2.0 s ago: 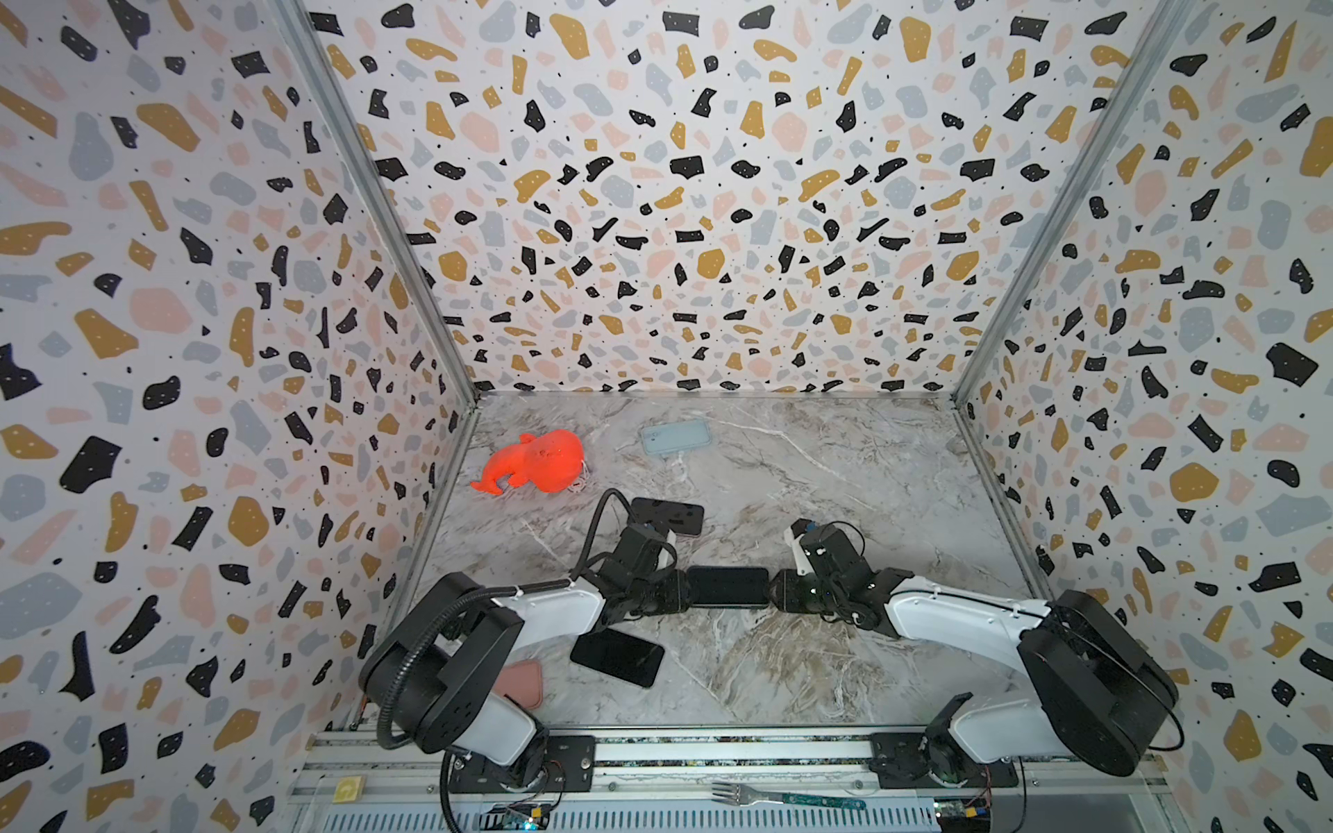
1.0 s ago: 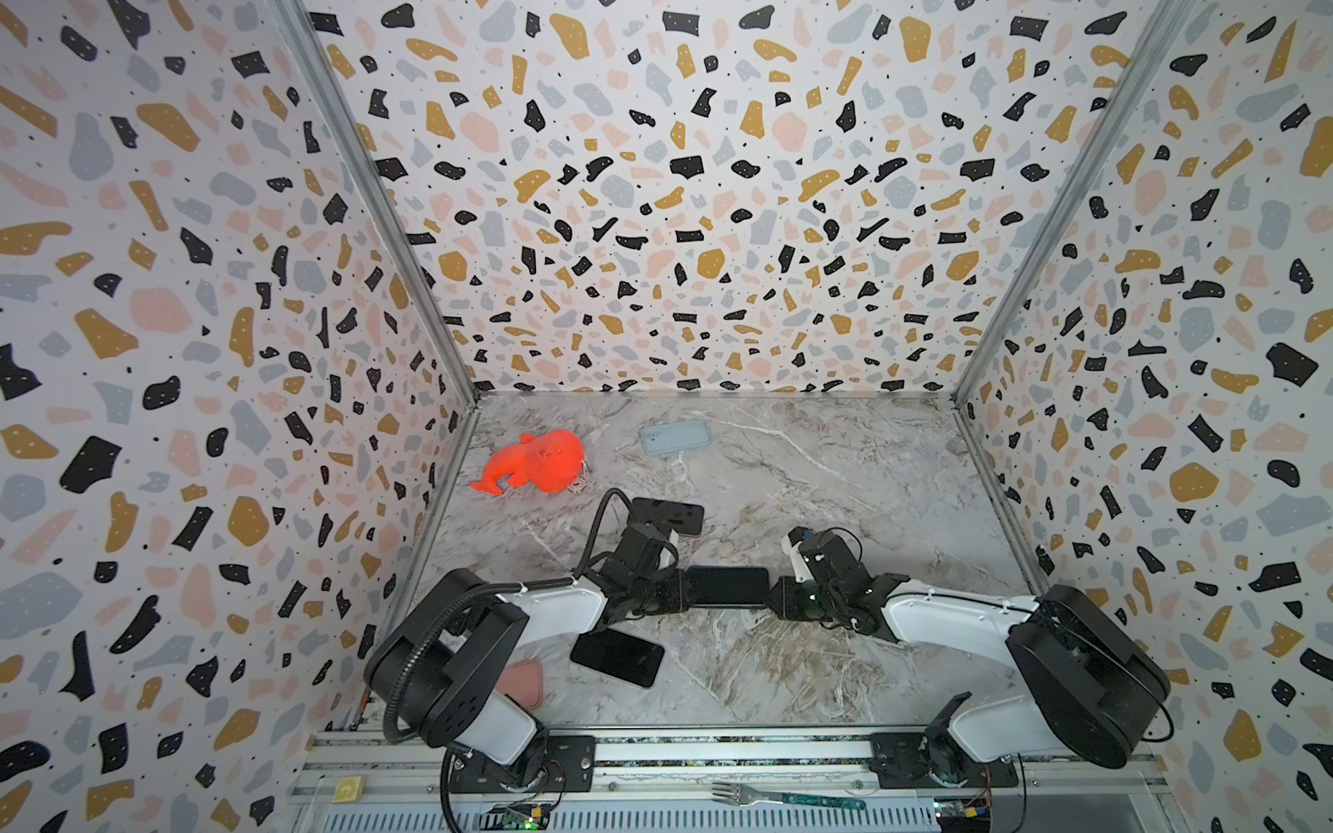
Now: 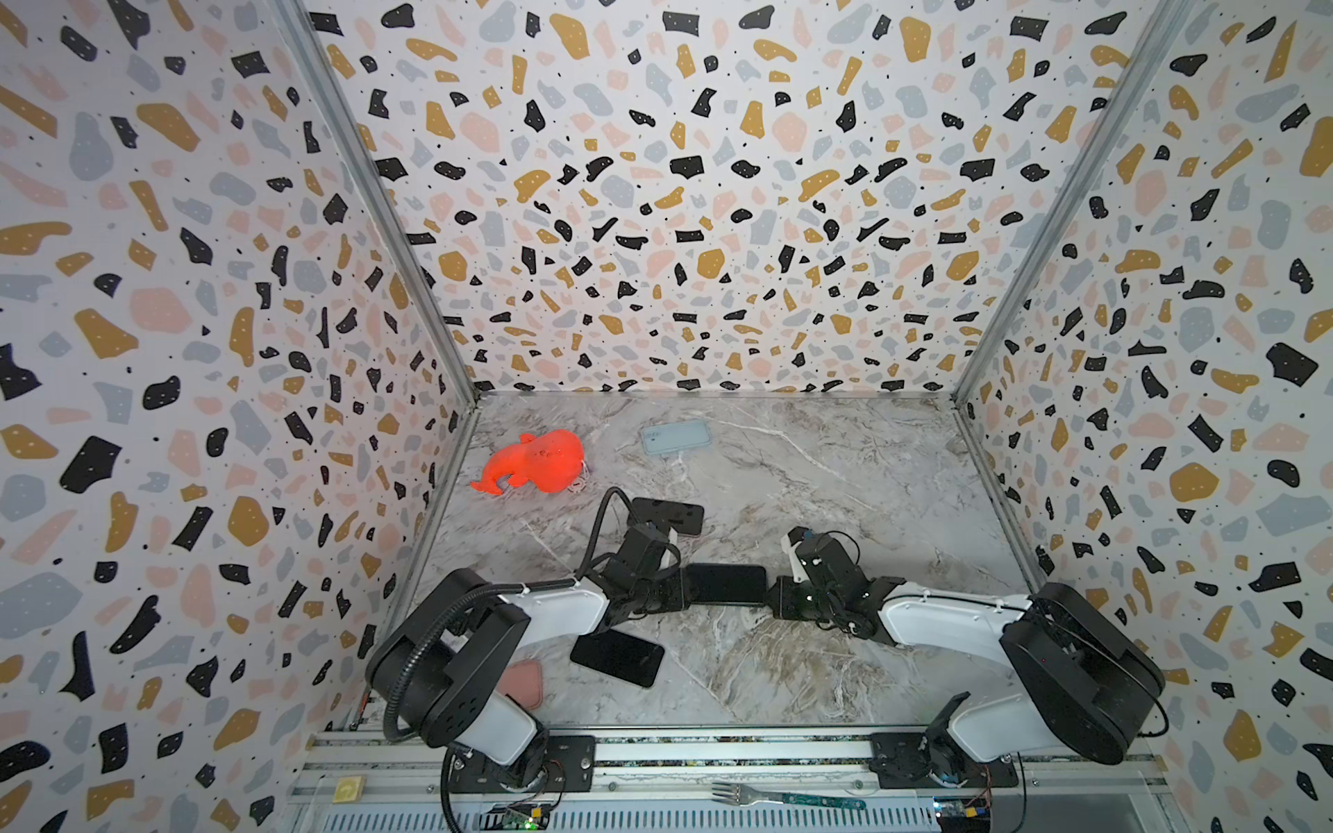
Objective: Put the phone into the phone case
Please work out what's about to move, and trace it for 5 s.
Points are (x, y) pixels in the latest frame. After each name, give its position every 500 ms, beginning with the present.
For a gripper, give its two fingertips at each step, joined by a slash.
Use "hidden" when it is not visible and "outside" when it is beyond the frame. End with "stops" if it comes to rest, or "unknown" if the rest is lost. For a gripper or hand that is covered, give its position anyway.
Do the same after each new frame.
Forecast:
robot's left gripper: (686, 594)/(699, 593) (686, 594)/(699, 592) (686, 594)/(699, 592) (693, 600)/(706, 598) (693, 600)/(706, 599) (693, 600)/(706, 599) (692, 599)/(705, 598) (686, 599)/(704, 597) (698, 616)/(721, 614) (705, 616)/(726, 614) (711, 610)/(731, 608)
robot's right gripper: (762, 597)/(765, 598) (764, 597)/(765, 597) (765, 599)/(765, 599) (765, 596)/(774, 597) (765, 597)/(781, 598) (767, 596)/(774, 596) (772, 592)/(773, 592) (773, 588)/(781, 589) (744, 553)/(767, 551) (738, 565)/(756, 562) (744, 596)/(758, 592)

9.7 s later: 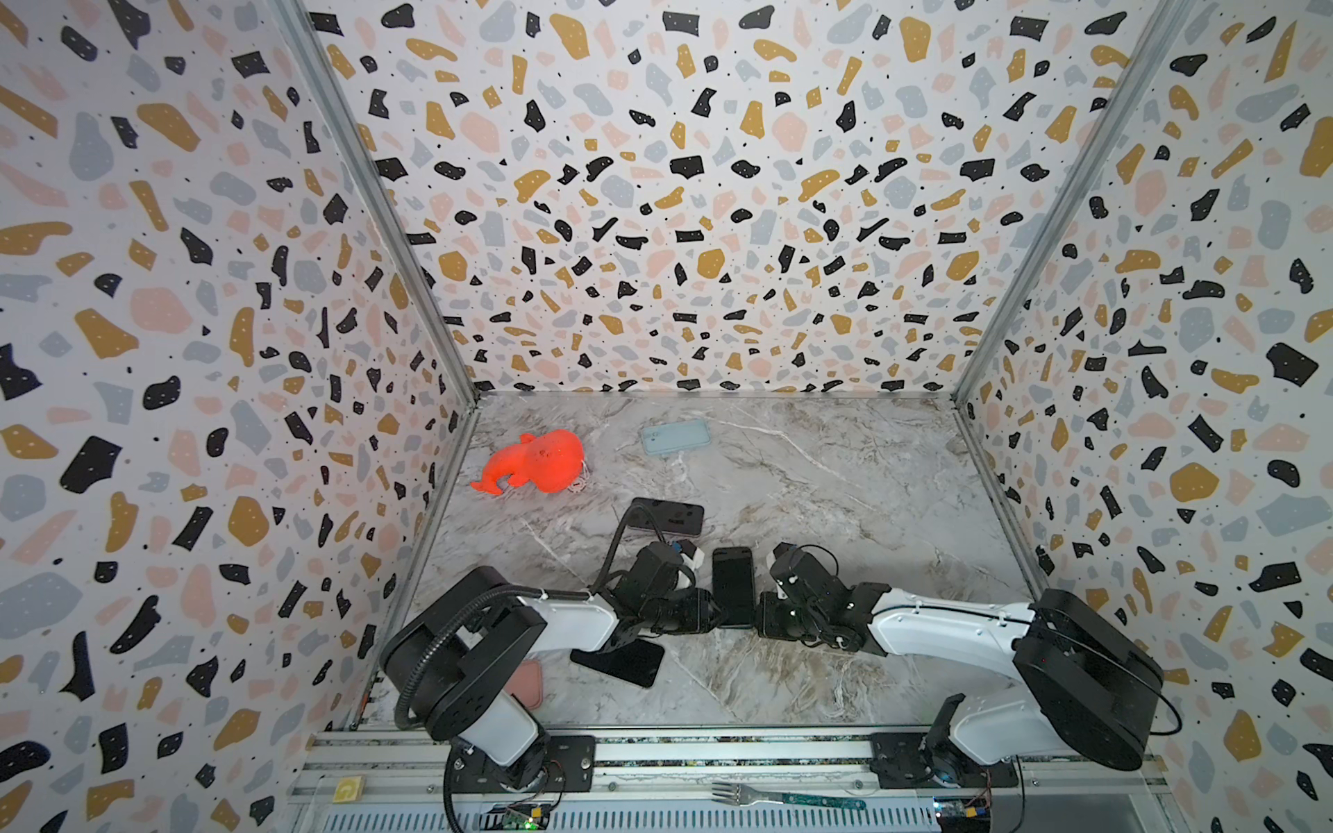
robot's left gripper: (712, 618)/(727, 617) (713, 617)/(727, 616) (712, 615)/(726, 613) (713, 617)/(727, 616) (713, 617)/(727, 616) (713, 617)/(727, 616) (713, 617)/(727, 616) (702, 598)/(728, 600) (713, 583)/(754, 591) (714, 586)/(762, 596) (717, 596)/(760, 606)
robot's right gripper: (749, 619)/(754, 620) (749, 620)/(752, 620) (749, 619)/(751, 619) (746, 607)/(756, 608) (743, 613)/(754, 614) (748, 611)/(752, 611) (750, 609)/(753, 609) (756, 586)/(776, 587) (794, 570)/(827, 572) (803, 572)/(839, 575) (803, 572)/(839, 576)

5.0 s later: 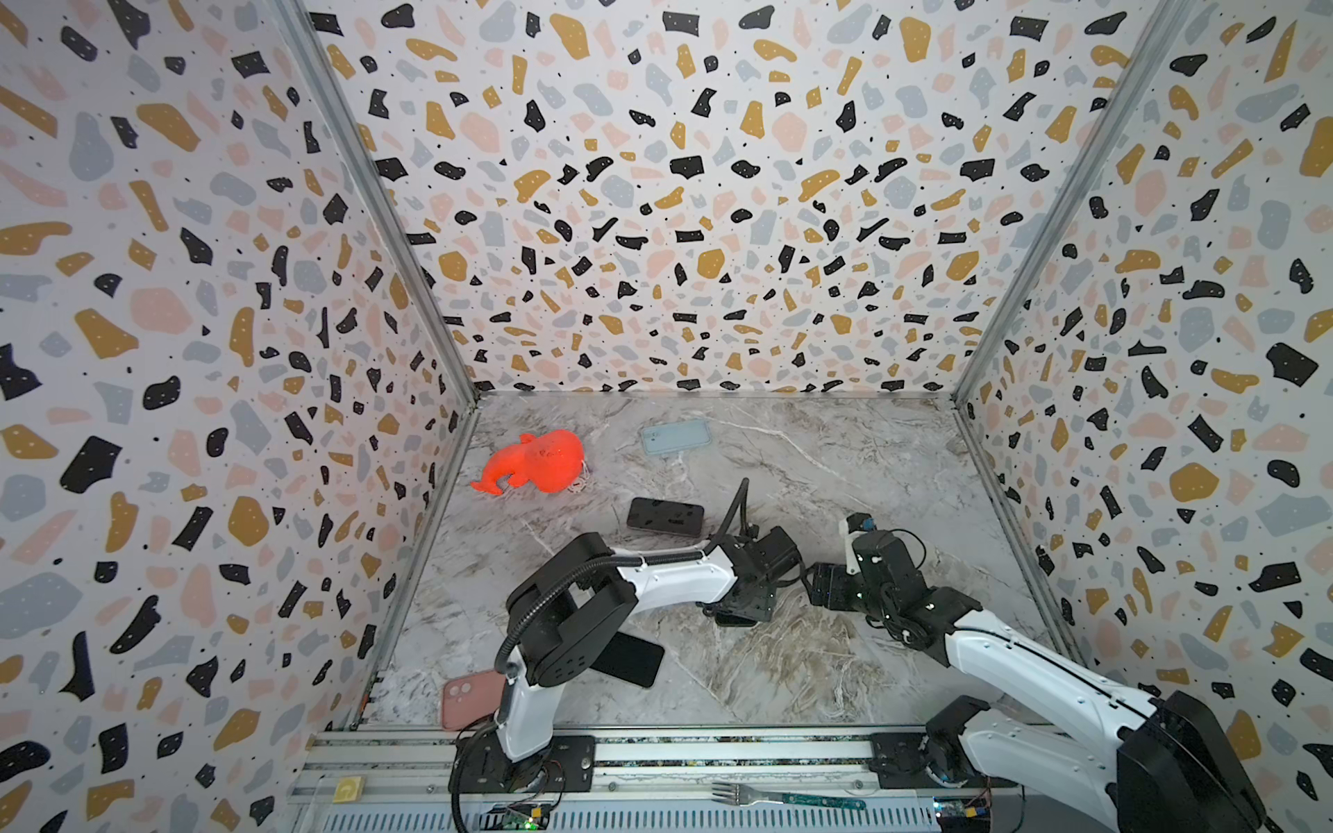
black phone in pale case: (733, 585) (751, 559) (768, 533) (783, 506) (794, 483) stops
robot's left gripper: (717, 596)/(760, 606) (720, 595)/(758, 604) (738, 561)/(773, 569) (768, 491)/(801, 493) (783, 491)/(815, 490) (784, 489)/(816, 488) (784, 491)/(821, 488) (789, 494)/(825, 490) (767, 482)/(804, 479) (681, 459)/(717, 454) (609, 460)/(643, 448)
robot's right gripper: (803, 572)/(839, 576) (806, 570)/(842, 574) (812, 567)/(848, 572) (822, 570)/(859, 575) (825, 574)/(862, 580) (824, 572)/(860, 578) (826, 570)/(863, 577) (827, 569)/(863, 576) (817, 571)/(844, 570) (726, 538)/(750, 510) (689, 532)/(697, 490)

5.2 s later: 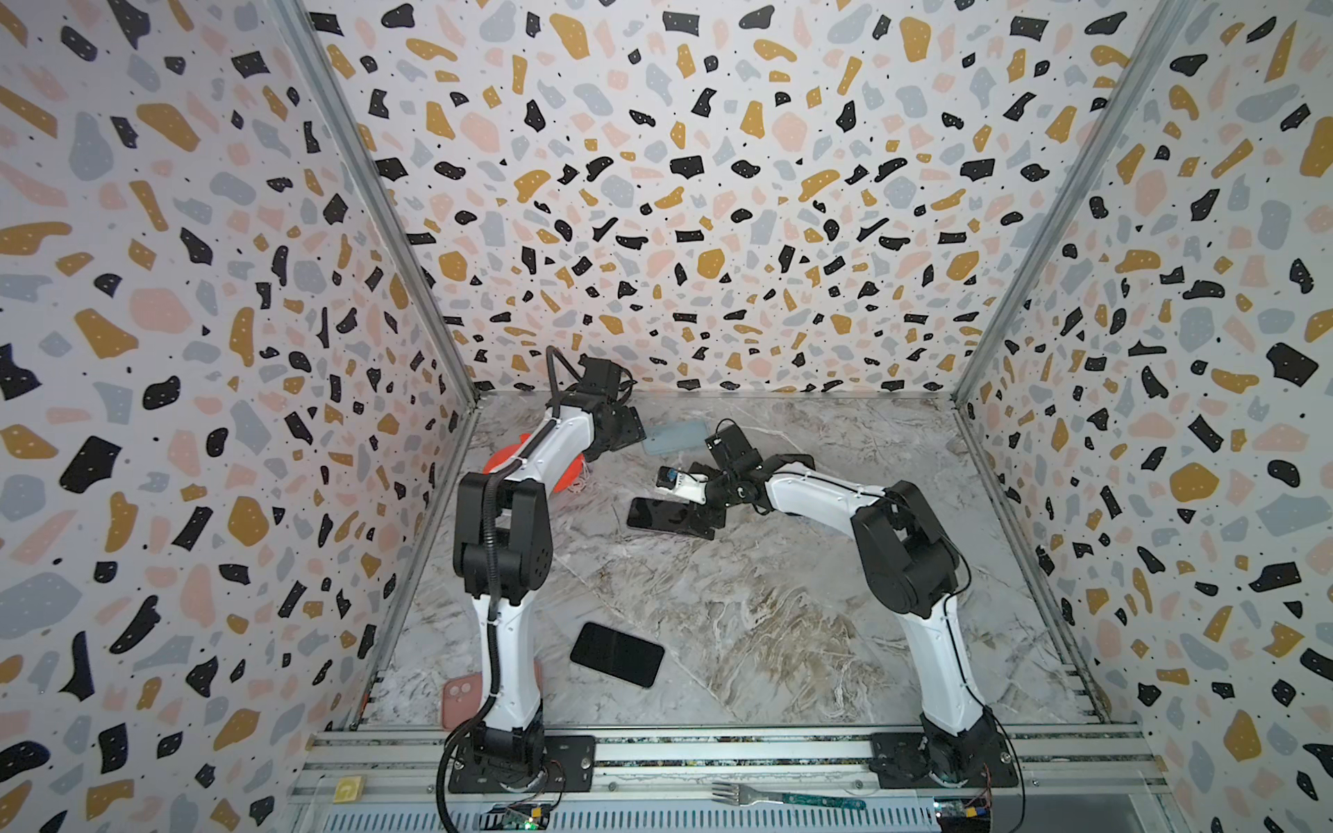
black phone: (666, 514) (664, 514) (664, 516) (690, 542) (718, 566) (731, 577) (741, 585) (749, 604) (747, 606) (743, 602) (739, 598)
light blue phone case: (675, 437) (675, 437) (675, 437) (675, 437) (675, 437) (674, 437) (671, 442) (679, 494) (688, 529) stops
robot's left gripper: (606, 448)/(640, 434) (605, 451)/(639, 437) (605, 451)/(638, 437) (607, 452)/(637, 440) (629, 444)/(651, 436) (641, 450)/(649, 447) (644, 450)/(644, 450) (645, 500)/(645, 500) (637, 541)/(649, 542) (657, 541)/(680, 539) (696, 583)/(711, 579)
robot's right gripper: (676, 528)/(682, 487) (662, 532)/(667, 493) (662, 534)/(668, 505) (679, 552)/(692, 525) (713, 583)/(733, 558) (716, 587)/(737, 562) (725, 594)/(746, 570) (733, 617)/(755, 591) (734, 621)/(755, 594) (725, 617)/(746, 590) (723, 613)/(744, 586)

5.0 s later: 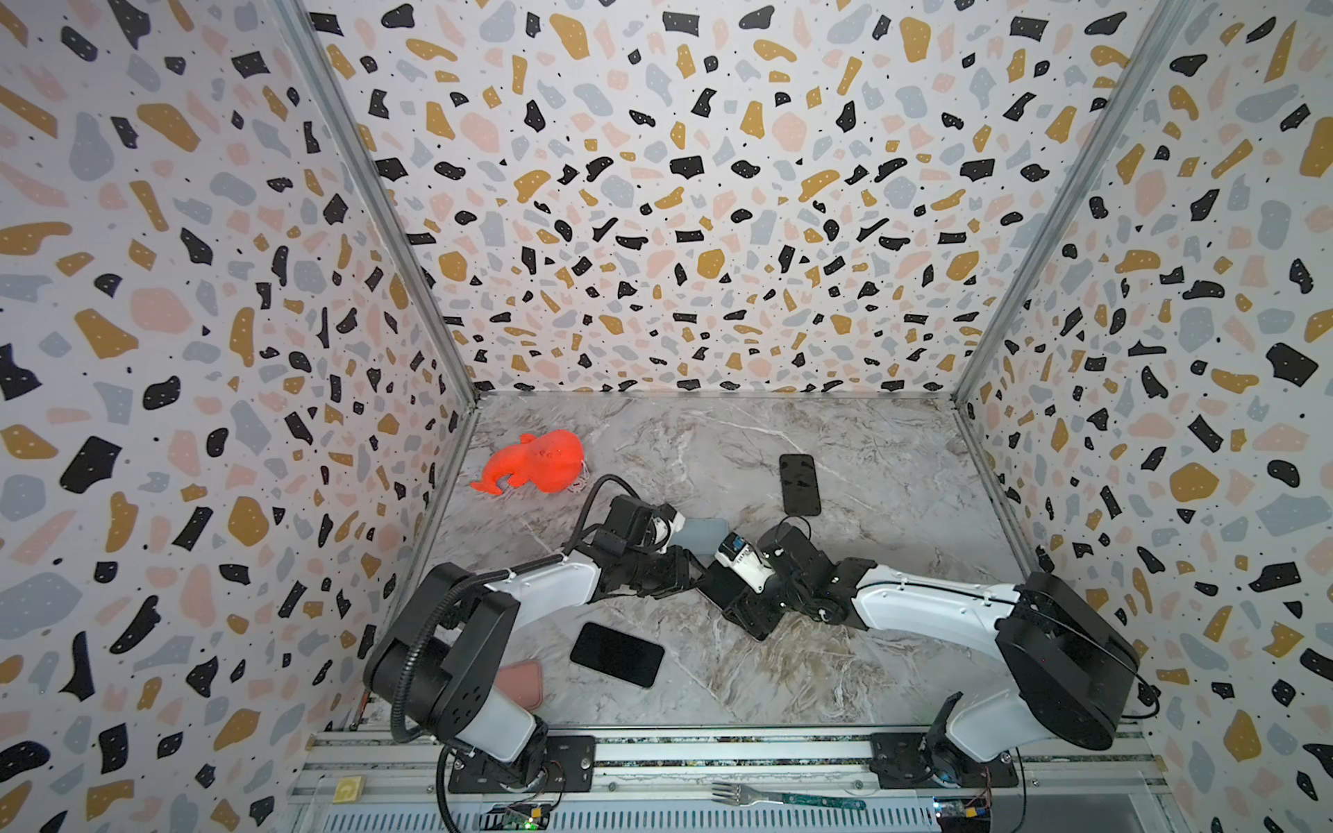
black phone: (739, 598) (742, 600) (743, 600) (745, 597) (741, 571) (742, 544) (737, 535) (737, 525) stops
robot's left gripper: (696, 583)/(711, 579) (704, 579)/(709, 578) (708, 579)/(709, 578) (710, 575)/(711, 574) (705, 555)/(706, 554) (705, 532)/(706, 530) stops
robot's right gripper: (723, 613)/(744, 586) (724, 613)/(745, 586) (725, 614)/(747, 587) (722, 601)/(748, 569) (739, 564)/(770, 542) (776, 553)/(794, 563) (789, 548)/(794, 565) (788, 543)/(790, 560) (780, 542)/(780, 555) (782, 532)/(781, 540) (784, 532)/(784, 535)

